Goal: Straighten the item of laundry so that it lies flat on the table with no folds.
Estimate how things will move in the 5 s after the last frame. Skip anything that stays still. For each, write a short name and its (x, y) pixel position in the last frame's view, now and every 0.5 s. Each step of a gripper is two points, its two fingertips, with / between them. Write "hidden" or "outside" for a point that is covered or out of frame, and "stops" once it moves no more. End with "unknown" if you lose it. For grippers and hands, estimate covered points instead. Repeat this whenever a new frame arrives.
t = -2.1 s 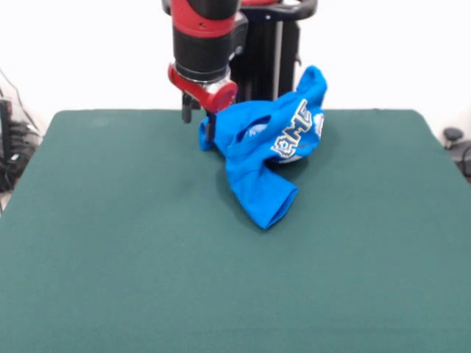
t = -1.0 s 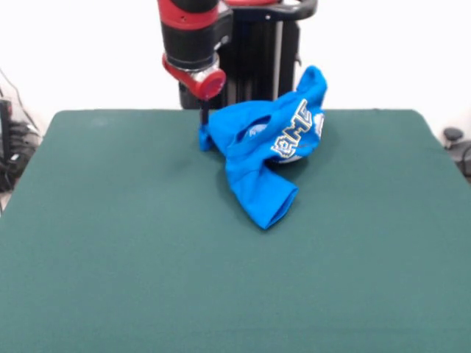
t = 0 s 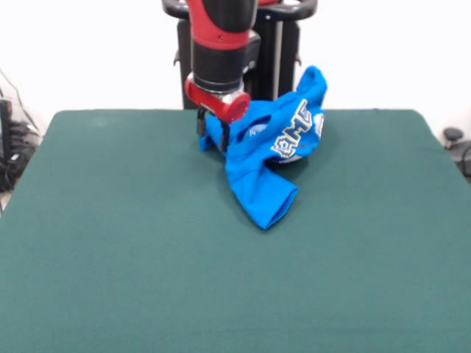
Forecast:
gripper: (221, 151)/(205, 139) (226, 151)/(210, 140) (235, 146)/(219, 136) (257, 137)/(239, 127) (255, 135)/(237, 125) (251, 144)/(233, 133) (244, 156)/(228, 145) (244, 155)/(228, 145) (244, 155)/(228, 145) (245, 155)/(229, 145) (239, 151)/(239, 151)

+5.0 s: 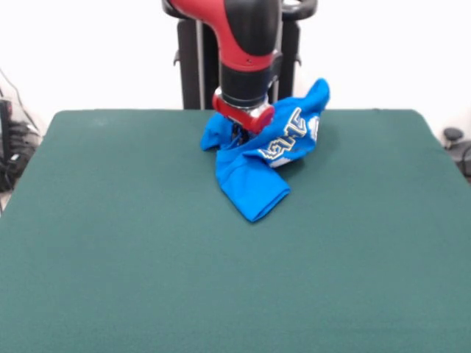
blue printed T-shirt: (261, 146) (261, 146) (264, 147) (269, 146) (271, 138) (269, 119) (252, 108) (225, 128) (215, 153) (234, 170) (286, 179)
gripper: (239, 151)/(239, 151) (240, 151)/(240, 151) (243, 144)/(243, 144) (250, 131)/(250, 131) (258, 115)/(258, 115) (263, 85)/(263, 85) (251, 74)/(251, 74) (208, 99)/(208, 99) (200, 135)/(200, 135) (243, 172)/(243, 172) (306, 168)/(306, 168)

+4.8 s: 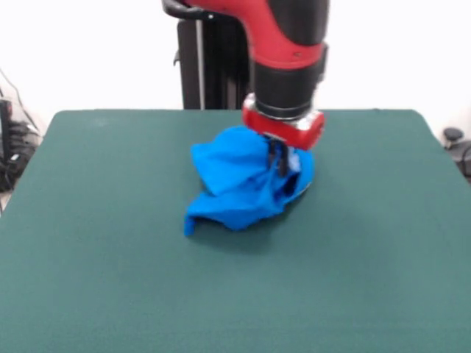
blue printed T-shirt: (249, 179) (340, 179) (380, 159) (333, 153) (249, 178) (239, 181) (261, 160) (254, 132) (250, 132) (251, 136) (247, 142)
gripper: (289, 173)/(289, 173) (363, 148)/(363, 148) (402, 114)/(402, 114) (285, 122)/(285, 122) (171, 175)/(171, 175) (237, 176)/(237, 176) (258, 142)/(258, 142) (235, 109)/(235, 109) (232, 119)/(232, 119) (234, 122)/(234, 122) (225, 130)/(225, 130)

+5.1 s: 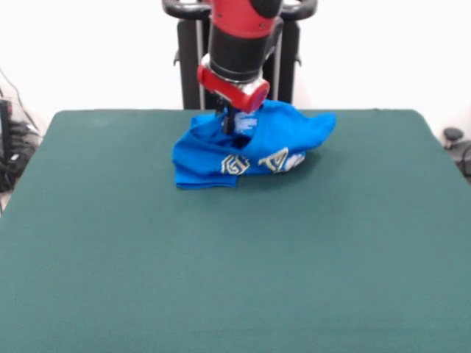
blue printed T-shirt: (247, 143) (224, 183) (207, 240) (208, 255) (202, 261) (194, 258) (195, 254) (199, 251) (202, 248) (205, 247) (206, 247)
gripper: (223, 133)/(223, 133) (207, 165)/(207, 165) (195, 210)/(195, 210) (182, 259)/(182, 259) (156, 268)/(156, 268) (152, 252)/(152, 252) (160, 242)/(160, 242) (184, 234)/(171, 225) (189, 230)/(175, 221) (199, 233)/(184, 223) (194, 227)/(180, 216)

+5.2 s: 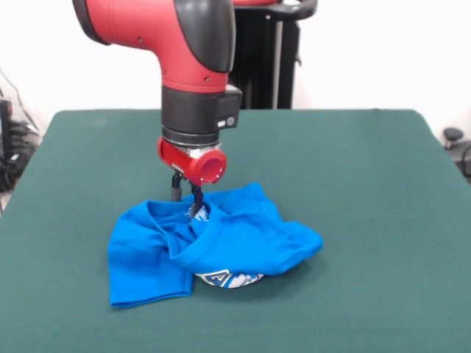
blue printed T-shirt: (205, 246) (204, 247) (200, 246) (197, 244) (196, 242) (192, 232) (188, 221) (181, 207) (153, 188) (95, 181) (48, 181)
gripper: (193, 224)/(179, 212) (184, 225)/(169, 213) (160, 219)/(160, 219) (147, 214)/(147, 214) (152, 206)/(152, 206) (152, 177)/(152, 177) (153, 162)/(153, 162) (151, 143)/(151, 143) (137, 105)/(137, 105) (59, 87)/(59, 87) outside

